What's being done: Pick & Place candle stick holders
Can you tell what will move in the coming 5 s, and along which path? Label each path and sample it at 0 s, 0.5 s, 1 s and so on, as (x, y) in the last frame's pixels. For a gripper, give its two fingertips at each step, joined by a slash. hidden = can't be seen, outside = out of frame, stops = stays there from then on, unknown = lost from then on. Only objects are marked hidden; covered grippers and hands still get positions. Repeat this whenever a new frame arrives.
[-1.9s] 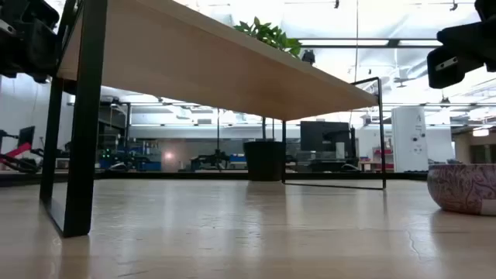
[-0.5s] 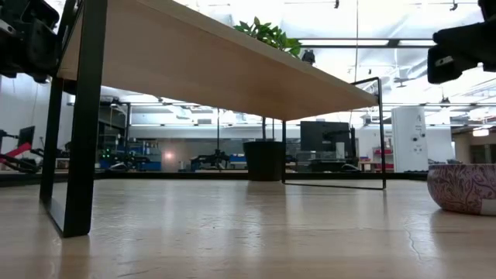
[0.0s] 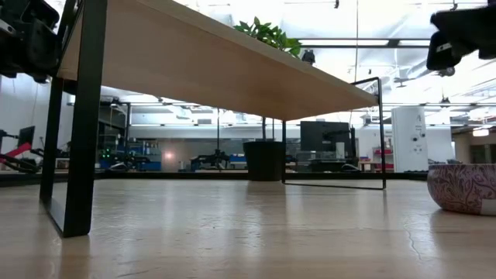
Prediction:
robot's right gripper: (433, 16)/(433, 16) outside outside outside outside outside outside outside outside outside outside

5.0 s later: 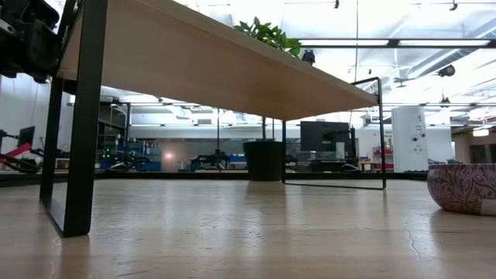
short black candlestick holder: hidden (484, 50) (357, 11) (309, 33) (288, 44) (281, 48) stops
robot's right gripper: outside outside outside (308, 7)/(309, 7) (287, 34)/(287, 35) (279, 49)/(279, 50) (278, 56)/(278, 57) (279, 57)/(280, 58) (282, 60)/(287, 63) (292, 63)/(298, 68) (302, 44)/(305, 51)

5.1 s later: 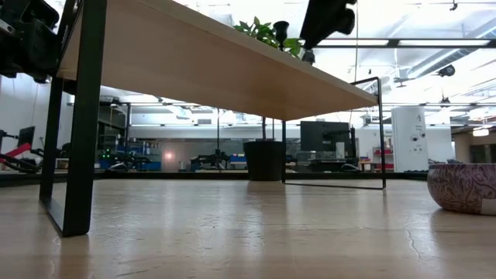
robot's left gripper: (102, 56)/(101, 56) (102, 56)/(101, 56) (102, 56)/(101, 56) (102, 56)/(101, 56) (101, 56)/(101, 56) (102, 56)/(101, 56) (102, 56)/(101, 56) (102, 56)/(101, 56) (100, 58)/(100, 58) (100, 59)/(99, 58) outside
robot's right gripper: (305, 37)/(308, 45) outside outside outside/(428, 1) outside outside (442, 21)/(442, 21) (442, 45)/(442, 45) (446, 48)/(445, 48) stops

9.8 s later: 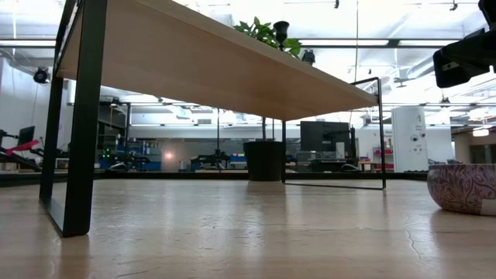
tall black candlestick holder: hidden hidden hidden hidden (201, 2) (263, 14) (303, 30) (306, 38) (307, 40) (309, 40) (311, 40)
robot's left gripper: outside outside outside outside outside outside outside (302, 24)/(303, 24) (304, 27)/(305, 26) (302, 35)/(307, 31) (289, 45)/(294, 40)

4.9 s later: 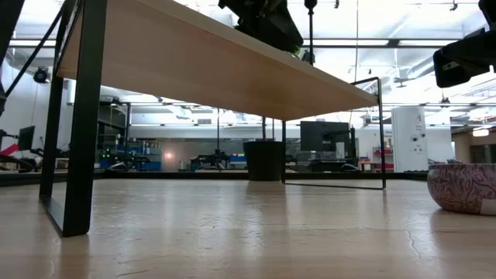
robot's left gripper: (293, 45)/(298, 40) outside outside outside outside outside outside outside outside outside outside

